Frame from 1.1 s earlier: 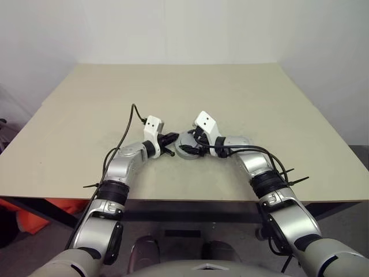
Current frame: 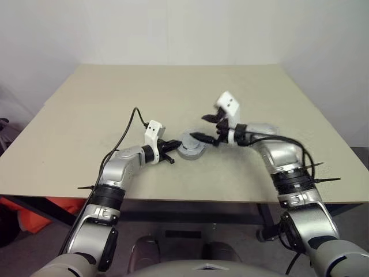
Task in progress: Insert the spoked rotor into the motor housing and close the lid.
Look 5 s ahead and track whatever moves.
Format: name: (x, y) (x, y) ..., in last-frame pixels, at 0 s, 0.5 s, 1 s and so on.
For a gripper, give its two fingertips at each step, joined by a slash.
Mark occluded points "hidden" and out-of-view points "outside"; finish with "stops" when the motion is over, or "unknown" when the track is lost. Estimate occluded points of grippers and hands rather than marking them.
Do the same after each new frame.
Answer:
gray round motor housing with lid: (191, 145) (192, 146) (190, 146) (187, 144) (185, 143) (184, 139) (180, 124) (173, 109) (170, 109) (171, 110) (162, 114)
left gripper: (182, 142)/(179, 145) (183, 142)/(180, 145) (181, 141)/(178, 144) (177, 141)/(174, 143) (175, 140)/(172, 143) (165, 134)/(162, 138) (152, 125)/(150, 130) (155, 116)/(154, 125) (160, 102)/(162, 121) (168, 100)/(164, 117) (159, 106)/(157, 121)
right gripper: (190, 134)/(202, 118) (205, 136)/(213, 142) (194, 136)/(203, 150) (188, 135)/(197, 148) (187, 135)/(195, 146) (187, 131)/(192, 143) (185, 117)/(188, 130) (180, 101)/(183, 115) (175, 101)/(180, 115) (176, 101)/(180, 116) (179, 97)/(185, 114)

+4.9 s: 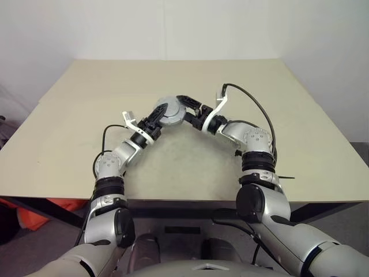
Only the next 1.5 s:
gray round motor housing with lid: (170, 111) (129, 126) (123, 128) (121, 128)
left gripper: (167, 103)/(164, 119) (126, 118)/(127, 130) (114, 114)/(115, 128) (86, 103)/(84, 117)
right gripper: (176, 97)/(182, 115) (189, 98)/(197, 112) (184, 101)/(193, 114) (180, 104)/(190, 116)

